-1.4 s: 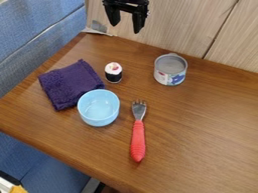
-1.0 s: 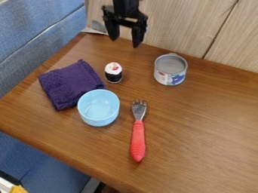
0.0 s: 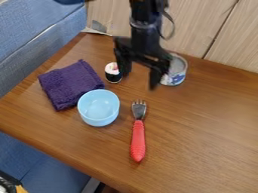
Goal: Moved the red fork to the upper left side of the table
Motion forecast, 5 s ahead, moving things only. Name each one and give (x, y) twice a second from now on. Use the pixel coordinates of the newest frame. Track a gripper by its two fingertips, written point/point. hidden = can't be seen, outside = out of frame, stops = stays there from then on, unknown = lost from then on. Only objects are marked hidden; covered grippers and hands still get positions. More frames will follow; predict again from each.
red-handled fork: (138, 131) (138, 131) (137, 131) (141, 131) (144, 132) (142, 128) (143, 95) (146, 56) (139, 45) (130, 44) (127, 49)
black robot gripper: (126, 77)/(152, 89) (127, 100)/(155, 113) (128, 124)/(158, 136) (134, 133)/(161, 143) (143, 131)/(156, 137) (140, 128)/(154, 133) (138, 97)/(153, 99) (139, 59)/(153, 57) (131, 45)/(141, 41) (124, 45)/(132, 41) (122, 52)/(129, 47)

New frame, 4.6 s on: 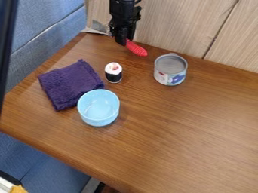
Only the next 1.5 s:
red-handled fork: (128, 44) (127, 49) stops
black robot gripper: (123, 46)/(130, 41) (122, 52)/(129, 46) (121, 52)/(131, 44) (120, 52)/(134, 42)

